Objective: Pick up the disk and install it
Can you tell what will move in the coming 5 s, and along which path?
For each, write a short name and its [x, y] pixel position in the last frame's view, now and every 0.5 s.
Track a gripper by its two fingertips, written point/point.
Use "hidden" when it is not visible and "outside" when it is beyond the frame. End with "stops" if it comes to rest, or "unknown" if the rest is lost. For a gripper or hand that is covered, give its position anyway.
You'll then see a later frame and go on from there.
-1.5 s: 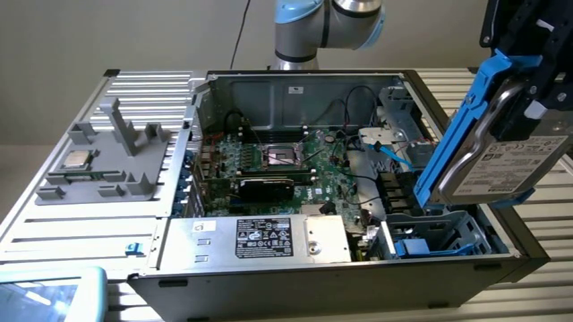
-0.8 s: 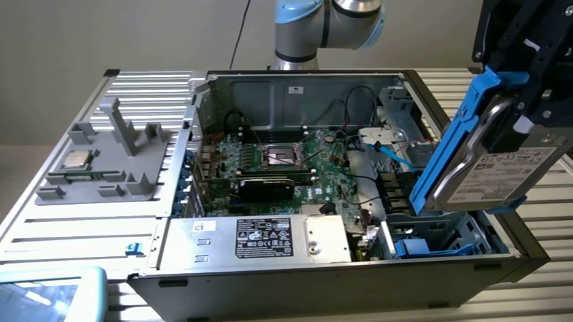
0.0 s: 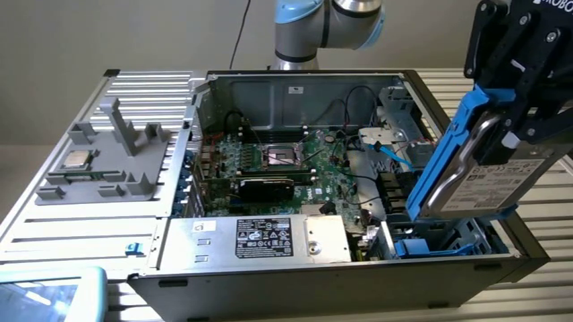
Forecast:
hard disk in blue caddy: [494, 158] [489, 164] [484, 169] [479, 174] [474, 177] [471, 178] [470, 179] [468, 181] [467, 183] [465, 186] [464, 188]
gripper: [472, 135]/[489, 157] [467, 142]/[483, 164] [462, 148]/[477, 170] [457, 154]/[471, 176] [453, 157]/[466, 179] [448, 156]/[461, 177] [447, 157]/[460, 178] [446, 159]/[459, 180] [445, 162]/[457, 183] [444, 165]/[457, 186] [442, 166]/[455, 187]

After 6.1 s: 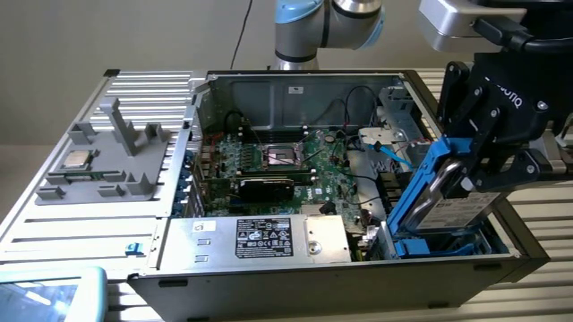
hard disk in blue caddy: [462, 191] [461, 192] [461, 193] [460, 195] [459, 196] [458, 197] [457, 199] [456, 200] [455, 202] stops
gripper: [442, 170]/[454, 191] [441, 171]/[452, 193] [440, 173]/[451, 195] [440, 175]/[451, 197] [439, 176]/[450, 198] [437, 177]/[448, 199] [437, 178]/[447, 200] [436, 179]/[446, 201] [435, 181]/[445, 203] stops

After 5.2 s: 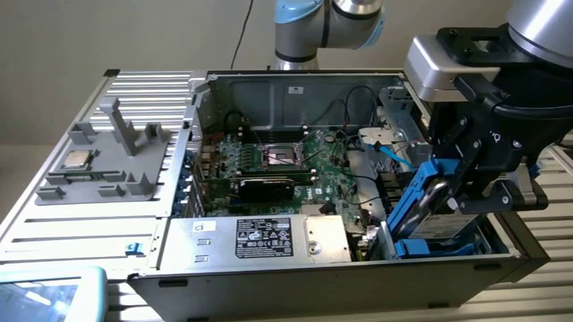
hard disk in blue caddy: [452, 206] [439, 224] [429, 238] stops
gripper: [432, 185]/[442, 207] [429, 180]/[445, 213] [434, 178]/[449, 211] [446, 173]/[463, 206] [447, 171]/[464, 205] [447, 171]/[464, 205] [447, 171]/[464, 205] [453, 171]/[471, 204] [473, 170]/[492, 203] [491, 168]/[512, 201] [493, 165]/[514, 197]

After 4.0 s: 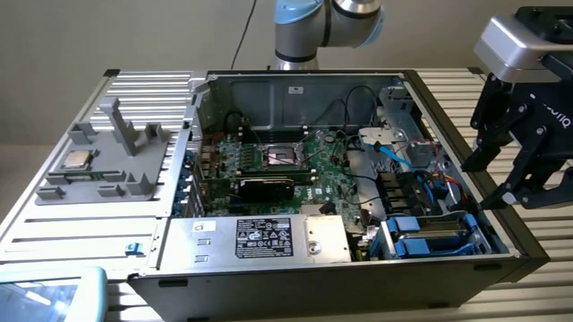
gripper: [473, 170]/[492, 203] [491, 168]/[512, 201] [493, 165]/[514, 197] [486, 166]/[505, 197] [482, 166]/[501, 196] [479, 164]/[498, 195] [473, 163]/[493, 198] [469, 165]/[488, 199] [466, 165]/[484, 199] [464, 164]/[480, 199] [454, 162]/[468, 195]

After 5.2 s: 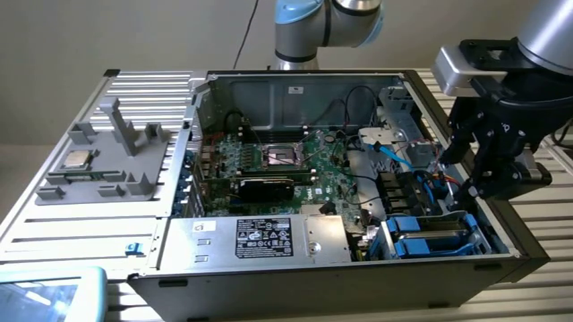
gripper: [449, 162]/[463, 195] [443, 163]/[456, 195] [439, 165]/[451, 196] [438, 165]/[448, 195] [438, 172]/[444, 190] [438, 170]/[444, 187] [434, 169]/[439, 185] [431, 169]/[437, 186] [435, 176]/[441, 192] [434, 174]/[441, 189] [431, 171]/[437, 187]

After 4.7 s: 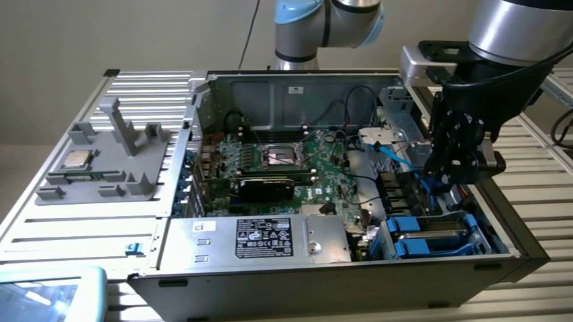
gripper: [433, 172]/[439, 187] [431, 171]/[437, 187] [430, 172]/[436, 188] [429, 173]/[435, 189] [429, 175]/[434, 190] [430, 178]/[435, 194] [432, 181]/[437, 197] [432, 181]/[437, 197] [432, 180]/[437, 197] [435, 174]/[442, 195] [443, 165]/[450, 186]

